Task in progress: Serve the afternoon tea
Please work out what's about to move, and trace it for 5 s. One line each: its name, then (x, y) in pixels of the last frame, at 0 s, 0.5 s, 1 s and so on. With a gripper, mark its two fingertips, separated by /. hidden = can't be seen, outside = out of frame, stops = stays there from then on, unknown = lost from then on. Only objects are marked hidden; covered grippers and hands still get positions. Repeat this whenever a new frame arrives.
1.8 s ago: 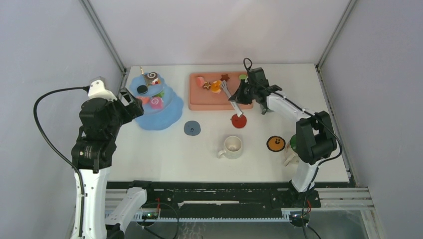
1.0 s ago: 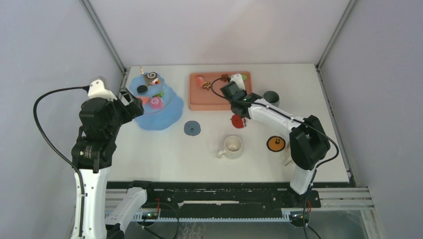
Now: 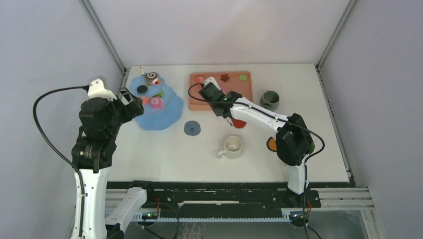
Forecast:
metal tongs: (223, 108) (229, 106) (231, 107) (229, 106) (227, 102) (226, 101) (227, 100) (223, 102) (210, 108) (198, 108) (187, 109)
pink frosted donut: (222, 92) (219, 93) (217, 93) (217, 92) (217, 90) (217, 88) (217, 86) (210, 87) (194, 93) (184, 95) (176, 97)
robot's right gripper: (221, 109)/(225, 107) (221, 111)/(225, 110) (232, 111)/(238, 109) (229, 109)/(236, 107) (225, 104)/(233, 102) (226, 103)/(232, 102) (228, 103)/(233, 102) (225, 101)/(231, 100) (206, 114)/(211, 112) (192, 113)/(197, 110) (182, 109)/(187, 106)

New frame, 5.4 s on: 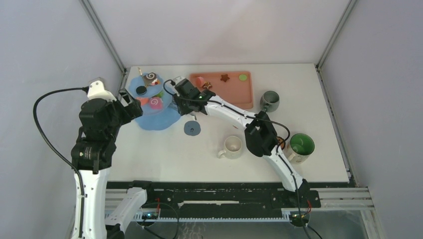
metal tongs: (182, 107) (182, 107) (182, 108) (184, 109) (196, 113) (221, 100) (220, 98) (217, 98) stops
robot's right gripper: (180, 112)/(185, 109) (180, 113)/(186, 110) (179, 113)/(186, 110) (180, 115)/(187, 111) (195, 115)/(197, 114) (219, 102)/(224, 100) (218, 104)/(225, 102) (214, 98)/(222, 96) (218, 97)/(226, 94) (216, 96)/(224, 93) (215, 96)/(222, 94)

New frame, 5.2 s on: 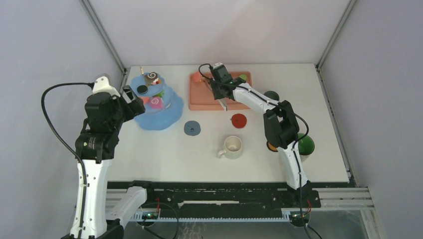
metal tongs: (216, 95) (223, 104) (223, 102) (207, 116) (189, 131) (176, 130) (169, 128) (164, 127) (169, 130) (181, 131) (208, 110)
iced star cookie: (206, 80) (211, 89) (210, 85) (189, 101) (168, 119) (156, 119) (150, 118) (147, 117) stops
robot's right gripper: (216, 96)/(221, 94) (221, 104)/(226, 102) (222, 103)/(227, 101) (205, 120)/(210, 117) (187, 133)/(191, 129) (173, 132)/(178, 129) (163, 127)/(167, 124) (163, 129)/(168, 126) (166, 132)/(171, 128) (181, 132)/(183, 130) (209, 114)/(211, 113)

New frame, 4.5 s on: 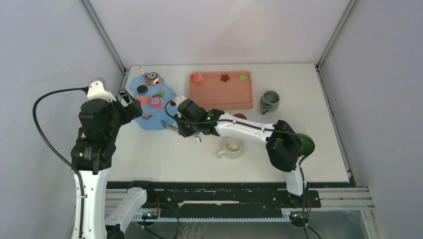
metal tongs: (182, 131) (208, 110) (217, 97) (212, 91) (208, 84) (210, 86) (212, 88) (214, 91) (213, 91) (212, 90) (214, 94)
robot's right gripper: (181, 132)/(183, 130) (210, 113)/(212, 113) (211, 87)/(215, 87) (207, 84)/(212, 84) (207, 84)/(211, 84) (213, 91)/(217, 91) (217, 89)/(220, 89) (213, 92)/(219, 92) (212, 92)/(218, 91) (212, 91)/(216, 91) (214, 95)/(217, 95)

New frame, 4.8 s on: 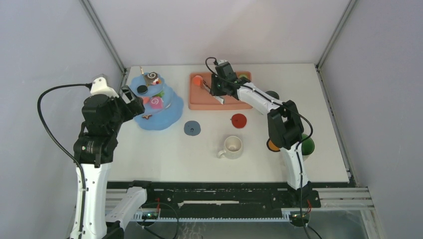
metal tongs: (212, 92) (220, 99) (223, 100) (216, 88) (211, 87) (212, 89) (214, 92) (223, 99) (222, 103) (215, 109) (210, 120)
coral pink cupcake: (198, 80) (200, 80) (202, 81) (202, 81) (202, 81) (201, 81) (201, 81) (205, 86) (195, 90) (191, 96) (188, 103)
robot's left gripper: (122, 106)/(141, 99) (122, 106)/(140, 99) (124, 106)/(142, 99) (124, 105)/(143, 98) (124, 105)/(142, 98) (124, 105)/(142, 98) (124, 106)/(142, 98) (128, 105)/(146, 99) (157, 107)/(174, 108) (149, 106)/(167, 105) (128, 105)/(146, 100)
robot's right gripper: (212, 92)/(216, 92) (217, 98)/(221, 97) (223, 100)/(226, 99) (214, 88)/(219, 88) (210, 87)/(216, 87) (211, 89)/(217, 89) (215, 91)/(215, 91) (224, 98)/(224, 98) (224, 102)/(224, 102) (214, 111)/(214, 111) (208, 119)/(208, 119)

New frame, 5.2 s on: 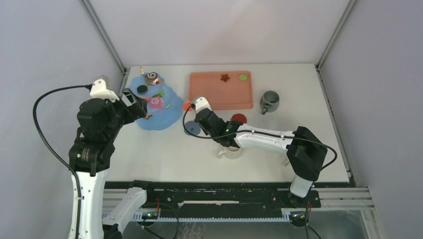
metal tongs: (208, 123) (194, 120) (190, 124) (182, 128) (178, 131) (179, 129) (179, 126) (178, 128) (178, 130) (177, 131) (175, 134)
coral pink cupcake: (188, 106) (173, 106) (169, 112) (162, 116) (160, 119) (162, 117) (166, 112) (166, 111) (166, 111) (164, 113) (161, 116)
robot's right gripper: (206, 121)/(206, 121) (193, 119)/(193, 119) (189, 122)/(189, 122) (181, 126)/(181, 126) (179, 130)/(179, 130) (178, 127)/(178, 127) (181, 122)/(181, 122) (181, 128)/(181, 128) (180, 133)/(181, 132) (178, 136)/(180, 134) (176, 139)/(178, 136)

